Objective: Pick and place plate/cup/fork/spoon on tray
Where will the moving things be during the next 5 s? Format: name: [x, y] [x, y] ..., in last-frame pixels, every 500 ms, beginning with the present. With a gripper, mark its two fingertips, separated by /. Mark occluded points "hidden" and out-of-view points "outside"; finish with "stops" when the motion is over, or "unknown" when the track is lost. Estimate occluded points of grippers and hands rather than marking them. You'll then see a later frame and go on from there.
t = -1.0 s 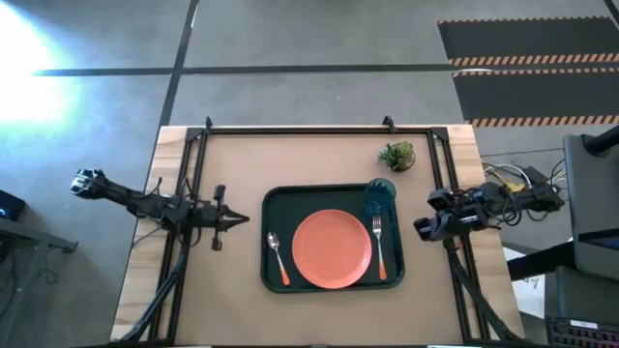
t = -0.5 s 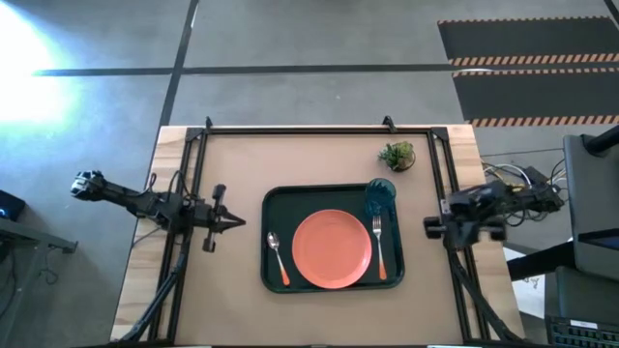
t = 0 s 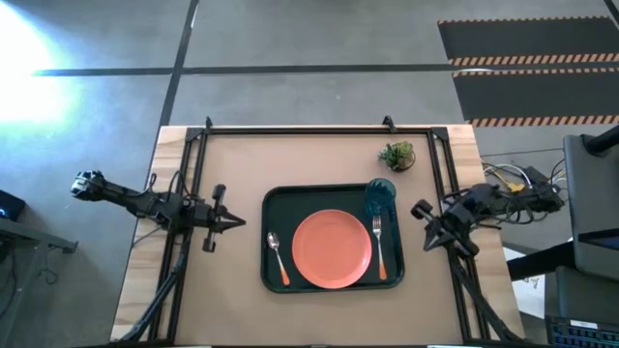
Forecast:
robot's right gripper: [419, 251]/[419, 251] [406, 245]/[406, 245] [407, 248]/[407, 248] [404, 250]/[404, 250] [400, 246]/[400, 246] [402, 235]/[402, 235] [405, 233]/[405, 233] [408, 228]/[408, 228] [400, 243]/[400, 242] [388, 227]/[388, 227] [390, 233]/[390, 233]

